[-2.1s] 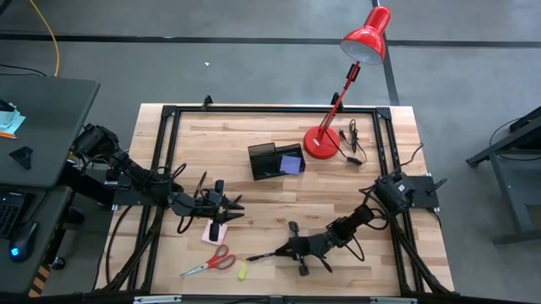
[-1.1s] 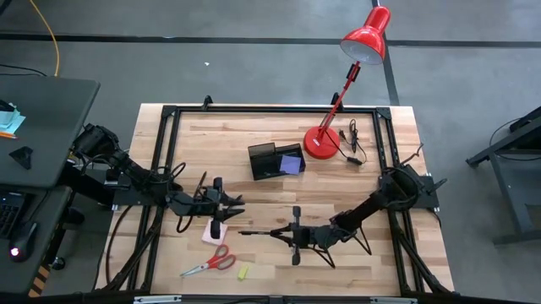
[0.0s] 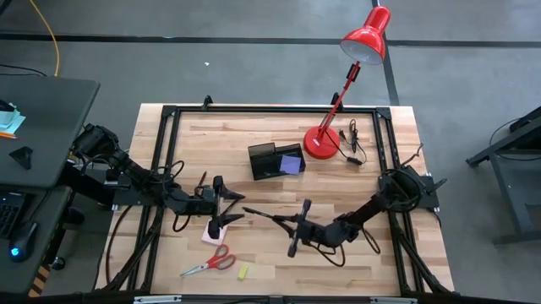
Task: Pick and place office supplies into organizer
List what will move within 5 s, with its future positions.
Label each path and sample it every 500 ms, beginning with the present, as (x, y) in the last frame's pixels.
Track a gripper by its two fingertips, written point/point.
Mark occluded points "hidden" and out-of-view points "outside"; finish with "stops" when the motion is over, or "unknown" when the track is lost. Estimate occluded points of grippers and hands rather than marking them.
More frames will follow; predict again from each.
black pen: (259, 213) (255, 207) (254, 207) (253, 209) (253, 210) (258, 195) (261, 175) (258, 156) (258, 150) (263, 153) (265, 152)
robot's left gripper: (245, 198)/(245, 215) (245, 200)/(245, 212) (245, 203)/(245, 209) (245, 207)/(245, 209) (245, 207)/(245, 209) (245, 199)/(245, 201) (248, 172)/(249, 173) (249, 157)/(250, 158) (250, 147)/(251, 148) (253, 145)/(253, 147) (249, 142)/(253, 149)
robot's right gripper: (273, 218)/(273, 217) (269, 212)/(269, 211) (267, 212)/(267, 210) (266, 214)/(267, 212) (266, 214)/(267, 212) (278, 209)/(283, 201) (297, 216)/(304, 209) stops

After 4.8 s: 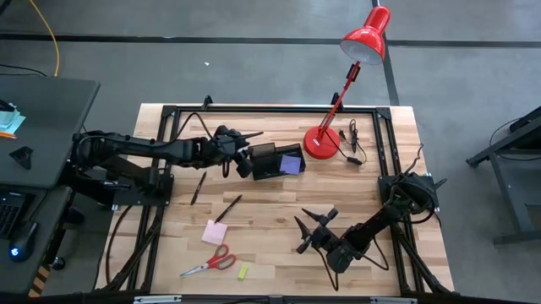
black pen: (228, 209) (228, 209) (228, 209) (228, 209) (228, 209) (228, 209) (229, 209) (232, 210) (235, 213) (238, 214) (241, 216)
robot's left gripper: (249, 144)/(253, 149) (259, 148)/(263, 157) (255, 197)/(254, 207) (240, 206)/(241, 214) (231, 199)/(235, 207) (230, 200)/(234, 208) (232, 206)/(232, 206) (235, 209)/(236, 210) (240, 210)/(240, 212) (244, 213)/(245, 215) (245, 214)/(245, 216)
robot's right gripper: (295, 216)/(301, 209) (292, 219)/(298, 211) (276, 250)/(276, 240) (272, 242)/(272, 233) (274, 244)/(274, 236) (274, 244)/(274, 235) (275, 243)/(275, 235) (274, 238)/(274, 229) (267, 229)/(266, 220) (259, 220)/(258, 207) (259, 216)/(258, 204)

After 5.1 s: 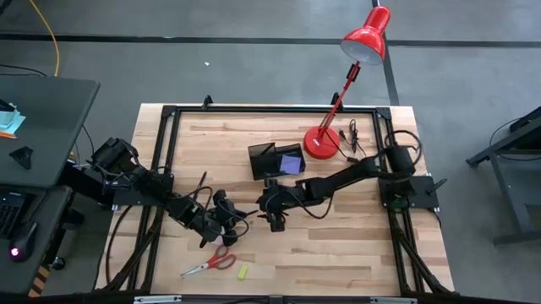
black pen: (242, 216) (243, 217) (244, 218) (244, 219) (244, 219) (239, 223) (233, 241) (236, 263) (248, 253) (252, 235) (250, 230)
robot's left gripper: (245, 215)/(246, 217) (246, 216)/(247, 218) (246, 216)/(247, 218) (247, 217)/(247, 218) (245, 213)/(247, 220) (243, 223)/(244, 237) (232, 246)/(230, 260) (224, 263)/(220, 276) (225, 238)/(223, 252) (240, 230)/(237, 244) (244, 228)/(241, 242)
robot's right gripper: (258, 216)/(256, 204) (255, 219)/(253, 208) (253, 219)/(252, 213) (252, 219)/(251, 217) (254, 218)/(254, 217) (251, 224)/(251, 223) (246, 232)/(245, 231) (246, 260)/(246, 259) (271, 242)/(271, 241) (263, 232)/(263, 231) (262, 230)/(262, 229)

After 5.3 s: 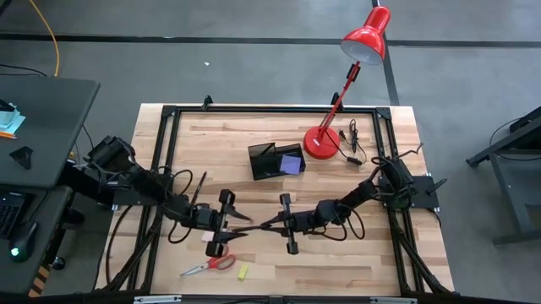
black pen: (249, 229) (251, 227) (253, 225) (254, 223) (257, 204) (262, 173) (260, 155) stops
robot's left gripper: (251, 221)/(248, 234) (249, 228)/(249, 231) (250, 228)/(250, 230) (250, 224)/(250, 226) (260, 199)/(260, 200) (265, 167)/(266, 168) (261, 144)/(262, 144) (261, 142)/(262, 143) (261, 140)/(265, 147) (271, 176)/(271, 184) (260, 227)/(256, 236)
robot's right gripper: (262, 229)/(262, 228) (262, 229)/(262, 227) (262, 231)/(262, 224) (271, 223)/(272, 214) (283, 234)/(284, 226) (287, 241)/(287, 233) (287, 242)/(287, 233) (287, 242)/(287, 233) (287, 241)/(287, 233) (286, 241)/(287, 232) (284, 245)/(283, 237)

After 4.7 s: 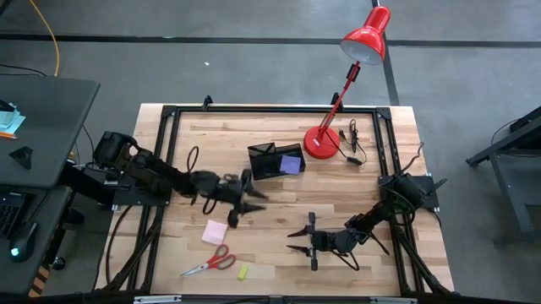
robot's left gripper: (268, 200)/(266, 209) (255, 236)/(251, 245) (242, 247)/(239, 257) (233, 255)/(229, 265) (214, 235)/(208, 244) (222, 240)/(217, 249) (224, 251)/(219, 260) (232, 247)/(229, 257) (231, 241)/(229, 251) stops
robot's right gripper: (287, 246)/(287, 237) (282, 241)/(282, 233) (281, 250)/(279, 242) (262, 265)/(258, 257) (251, 258)/(247, 250) (251, 268)/(247, 262) (284, 251)/(282, 246) (314, 224)/(312, 218) (328, 208)/(327, 201) (335, 200)/(334, 194) (340, 193)/(339, 187)

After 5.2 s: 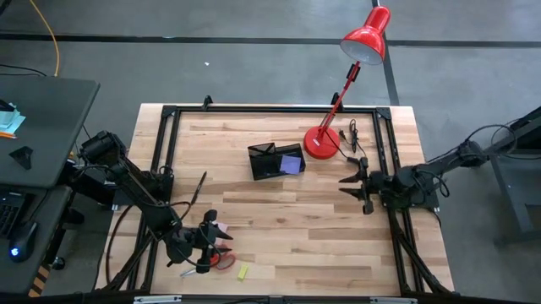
robot's left gripper: (233, 240)/(232, 249) (233, 240)/(232, 249) (228, 247)/(227, 255) (222, 253)/(222, 261) (225, 264)/(225, 273) (226, 259)/(227, 268) (227, 260)/(228, 269) (226, 253)/(228, 262) (225, 254)/(227, 263) (225, 249)/(226, 258) (226, 250)/(227, 257)
robot's right gripper: (338, 188)/(338, 182) (337, 179)/(337, 173) stops

